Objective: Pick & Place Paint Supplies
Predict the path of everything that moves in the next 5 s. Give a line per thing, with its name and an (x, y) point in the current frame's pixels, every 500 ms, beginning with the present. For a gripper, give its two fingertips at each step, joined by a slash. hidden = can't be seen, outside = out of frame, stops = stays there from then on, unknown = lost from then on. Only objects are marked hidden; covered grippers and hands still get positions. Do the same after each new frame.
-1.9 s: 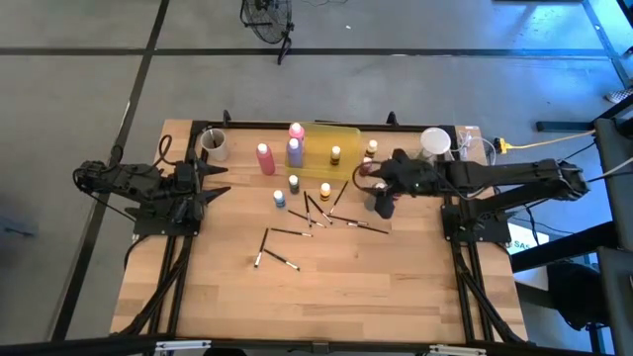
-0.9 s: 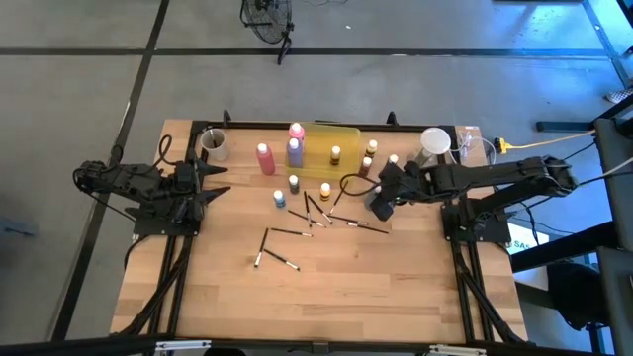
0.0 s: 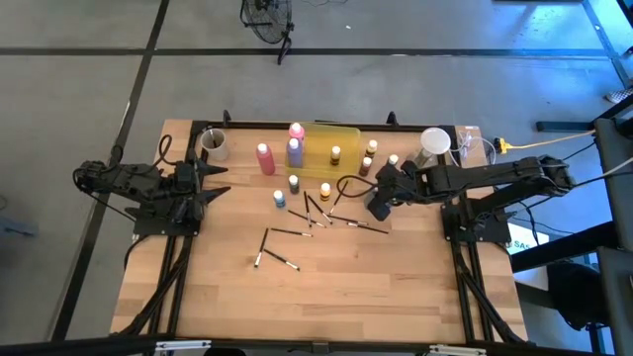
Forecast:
gray paint bottle with white cap: (374, 198) (374, 198) (374, 198) (374, 198) (374, 198) (374, 197) (365, 188) (357, 166) (349, 134) (351, 130) (352, 127)
robot's right gripper: (373, 193)/(381, 184) (373, 193)/(381, 184) (373, 193)/(381, 184) (375, 191)/(380, 185) (375, 191)/(380, 186) (374, 193)/(378, 187) (365, 187)/(369, 180) (361, 160)/(366, 154) (356, 124)/(362, 120) (352, 114)/(358, 112) (359, 115)/(365, 113)

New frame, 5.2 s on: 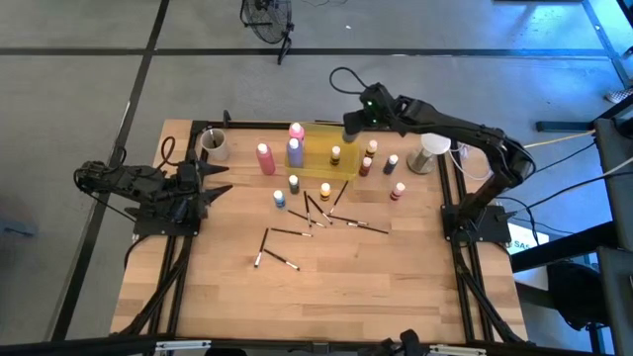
robot's right gripper: (357, 117)/(363, 115) (354, 122)/(361, 120) (350, 126)/(356, 122) (347, 127)/(355, 122) (343, 131)/(355, 124) (347, 123)/(363, 112) (344, 135)/(357, 120) (361, 154)/(379, 149) (366, 163)/(384, 159) (361, 165)/(378, 160) (360, 164)/(377, 160)

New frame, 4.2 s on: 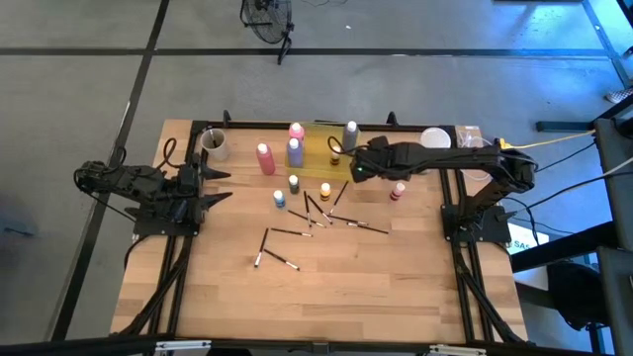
robot's right gripper: (367, 165)/(385, 160) (361, 165)/(379, 161) (360, 163)/(377, 159) (359, 165)/(376, 161) stops

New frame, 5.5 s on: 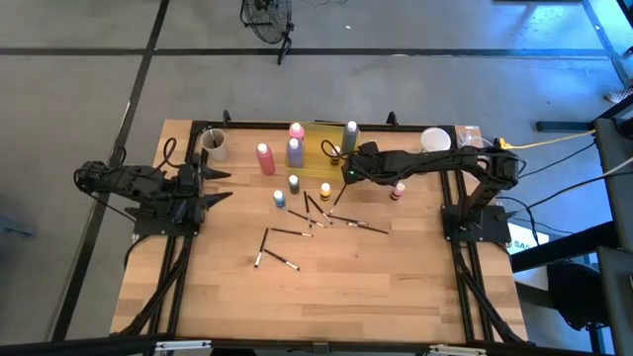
robot's right gripper: (362, 164)/(369, 162) (362, 164)/(369, 162) (363, 165)/(370, 163) (365, 165)/(372, 163) (367, 165)/(374, 162) (366, 155)/(374, 152) (352, 142)/(360, 138) (350, 148)/(357, 145) stops

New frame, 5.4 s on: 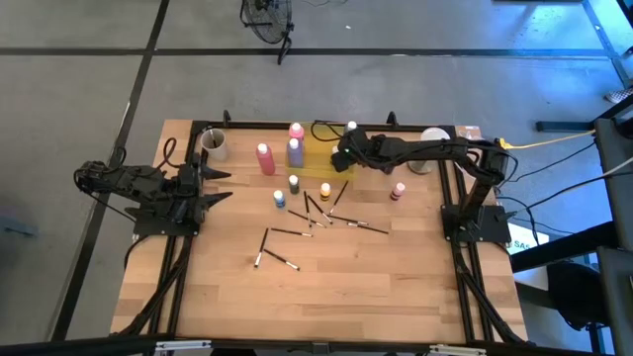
robot's right gripper: (348, 151)/(355, 148) (346, 154)/(355, 150) (345, 152)/(356, 146) (356, 147)/(368, 141) (370, 147)/(383, 141) (368, 152)/(380, 146) (354, 202)/(360, 191) (351, 231)/(352, 215) (350, 236)/(349, 221) (346, 239)/(344, 225) (355, 240)/(354, 227)

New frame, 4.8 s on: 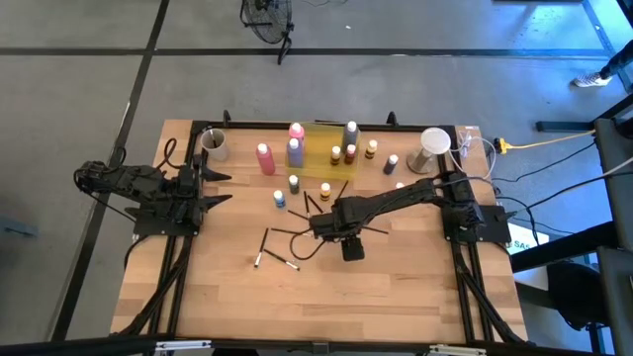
robot's right gripper: (350, 241)/(347, 227) (353, 239)/(352, 225) (351, 234)/(351, 220) (350, 230)/(351, 216) (347, 232)/(348, 219) (350, 234)/(351, 221) (348, 233)/(350, 220) stops

